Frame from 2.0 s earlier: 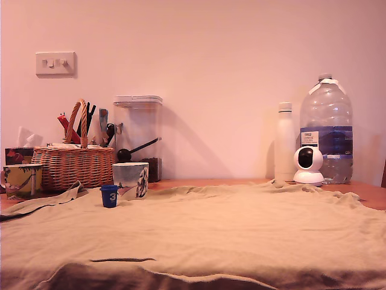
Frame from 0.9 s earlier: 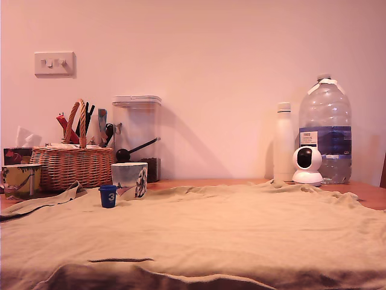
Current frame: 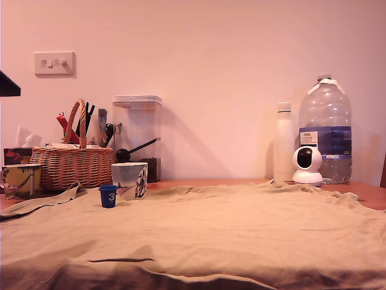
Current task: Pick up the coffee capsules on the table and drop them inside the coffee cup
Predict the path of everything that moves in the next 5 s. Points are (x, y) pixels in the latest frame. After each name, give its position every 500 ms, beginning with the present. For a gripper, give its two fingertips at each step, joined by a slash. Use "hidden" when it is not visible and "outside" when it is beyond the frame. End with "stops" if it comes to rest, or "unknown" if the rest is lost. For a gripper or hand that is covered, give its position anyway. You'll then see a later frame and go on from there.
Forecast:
gripper: outside/(17, 90) outside/(10, 117) outside/(19, 136) outside/(31, 151) (14, 174)/(44, 169) (51, 187)/(78, 184) (74, 187)/(98, 186) (87, 194)/(110, 193) (96, 192)/(118, 192) (97, 196)/(119, 196) (103, 197)/(113, 197)

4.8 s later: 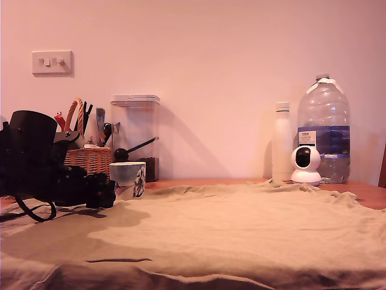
blue coffee capsule: (108, 196) (108, 196) (109, 168) (111, 146) (115, 135) (121, 121) (124, 125) (124, 137) (123, 151) (121, 154) hidden
gripper: (101, 198)/(115, 197) (105, 194)/(114, 194) (107, 170)/(115, 170) (107, 145)/(116, 144) (109, 149)/(118, 148) (118, 125)/(126, 123) (119, 122)/(127, 120) (120, 139)/(128, 137) (118, 157)/(126, 155) (116, 159)/(125, 157) (111, 160)/(130, 156)

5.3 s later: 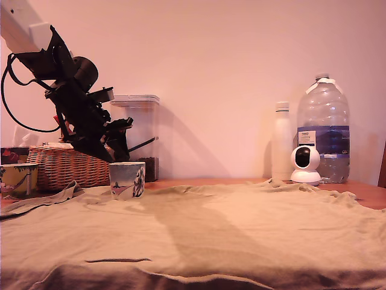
pale green coffee capsule: hidden hidden hidden hidden hidden hidden (275, 204) (286, 201) stops
gripper: (111, 161)/(128, 158) (116, 122)/(117, 121) (112, 65)/(113, 65) (100, 77)/(100, 77) (83, 105)/(83, 105) (68, 138)/(68, 137) (65, 145)/(65, 145) (93, 140)/(93, 140) (122, 130)/(122, 130) (136, 125)/(136, 125) (161, 109)/(162, 109)

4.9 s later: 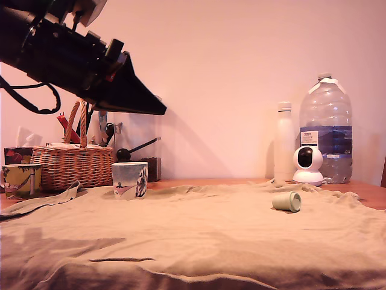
gripper: (160, 111)/(160, 111) (156, 109)/(168, 105) (160, 99)/(177, 92) (175, 128)/(191, 123) (193, 139)/(209, 135) (206, 139)/(222, 135) (221, 146)/(238, 141) (236, 163)/(258, 158) (244, 157)/(268, 149) (260, 168)/(289, 160) (258, 167)/(287, 160)

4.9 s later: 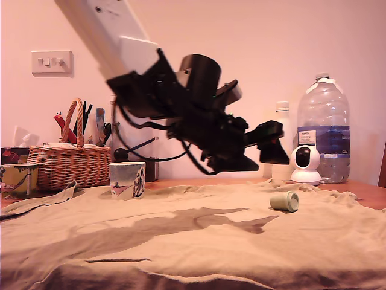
pale green coffee capsule: (286, 201) (286, 201) (286, 201) (286, 201) (284, 202) (291, 202) (291, 202) (291, 202) (290, 203) (287, 179) (281, 158)
gripper: (257, 168)/(286, 160) (264, 187)/(294, 180) (263, 193)/(294, 185) (265, 205)/(296, 199) (269, 205)/(300, 203) (278, 206)/(311, 206) (279, 203)/(303, 202) (281, 202)/(301, 201) (282, 203)/(302, 202) (278, 186)/(298, 185) (271, 159)/(291, 156)

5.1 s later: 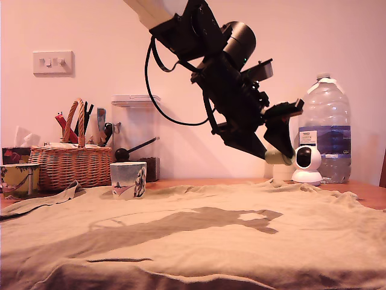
pale green coffee capsule: (280, 156) (278, 132) (275, 114) (241, 103) (205, 97) (172, 103) (131, 117) (99, 126) (102, 117) (108, 108) (113, 98)
gripper: (270, 158)/(290, 155) (268, 135)/(288, 131) (268, 126)/(287, 121) (234, 96)/(252, 91) (190, 96)/(207, 91) (145, 125)/(162, 122) (94, 130)/(111, 127) (89, 130)/(106, 128) (95, 119)/(112, 116) (98, 111)/(115, 108) (110, 115)/(126, 111)

